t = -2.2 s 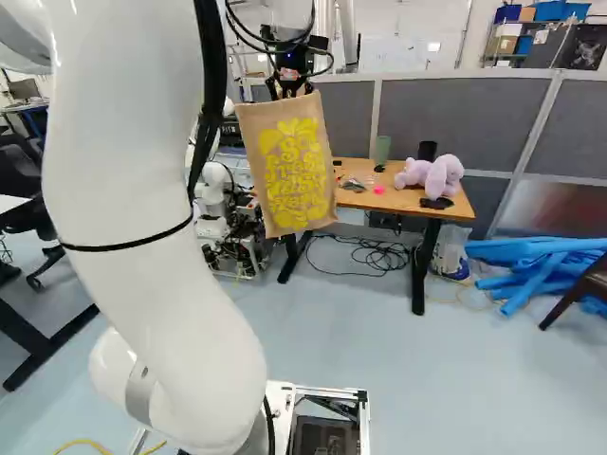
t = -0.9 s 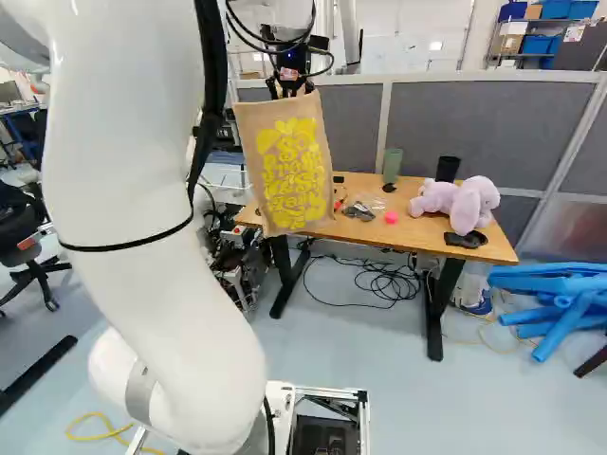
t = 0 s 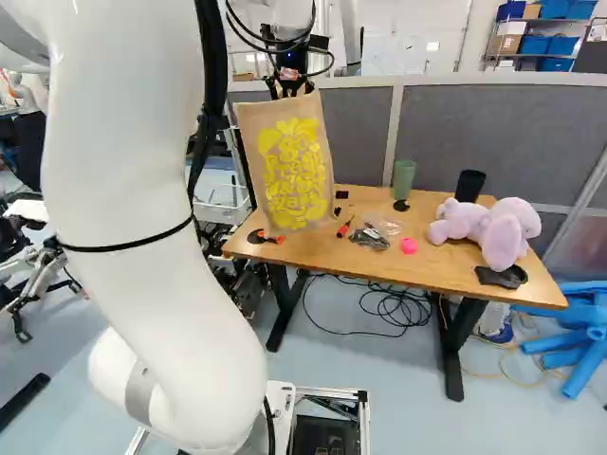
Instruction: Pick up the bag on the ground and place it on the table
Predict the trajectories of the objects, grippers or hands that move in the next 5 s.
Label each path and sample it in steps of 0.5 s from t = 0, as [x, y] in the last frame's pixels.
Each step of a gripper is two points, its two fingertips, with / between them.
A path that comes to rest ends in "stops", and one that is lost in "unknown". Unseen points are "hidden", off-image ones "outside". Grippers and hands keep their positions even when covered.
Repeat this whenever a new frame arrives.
brown bag with yellow print: [287, 162] [288, 162] [285, 161] [276, 159] [274, 159] [272, 159] [274, 164] [276, 170] [278, 175] [280, 178] [281, 182]
black robot gripper: [287, 102]/[294, 101] [288, 103]/[295, 102] [288, 102]/[294, 101] [285, 101]/[292, 101] [285, 101]/[291, 101] [284, 101]/[290, 101] [284, 109]/[289, 110] [284, 119]/[289, 120] [284, 127]/[290, 128] [284, 135]/[290, 136] [284, 143]/[290, 143]

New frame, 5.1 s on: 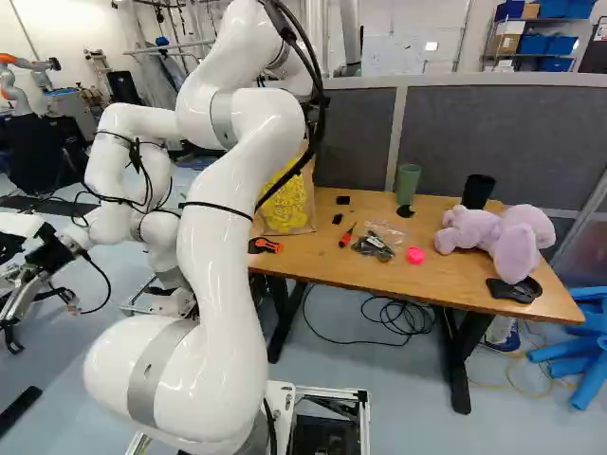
brown bag with yellow print: [282, 183] [282, 182] [282, 181] [282, 180] [282, 180] [282, 180] [283, 179] [285, 176] [290, 172] [294, 168] [297, 165]
black robot gripper: [285, 144]/[290, 145] [280, 135]/[296, 137] [276, 126]/[301, 129] [272, 117]/[306, 121] [271, 101]/[307, 105] [271, 93]/[307, 98] stops

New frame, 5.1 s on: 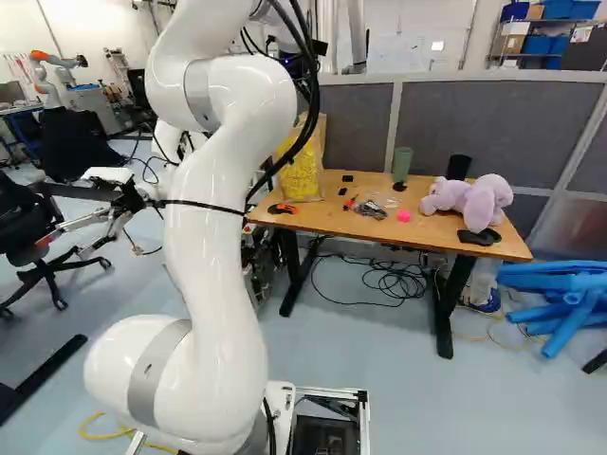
black robot gripper: [271, 93]/[307, 98] [272, 95]/[308, 100] [272, 97]/[309, 102] [273, 101]/[310, 105] [277, 110]/[313, 116] [281, 120]/[316, 126] [285, 130]/[318, 137] [289, 145]/[318, 151] [291, 161]/[318, 167] [294, 178]/[317, 183] [289, 194]/[314, 199]

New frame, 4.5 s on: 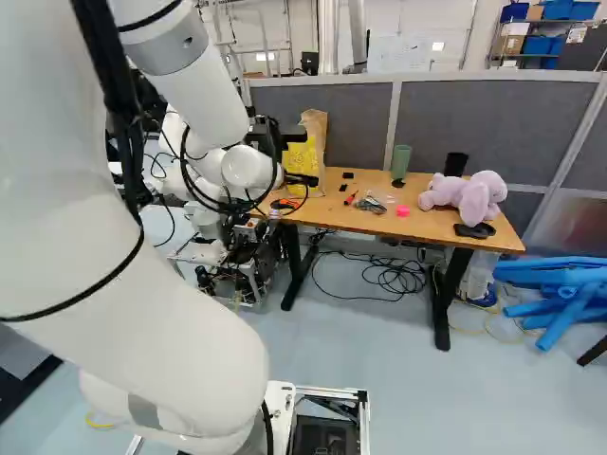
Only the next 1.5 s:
black robot gripper: [294, 178]/[317, 183] [289, 194]/[314, 199] [285, 207]/[311, 212] [283, 213]/[309, 218]

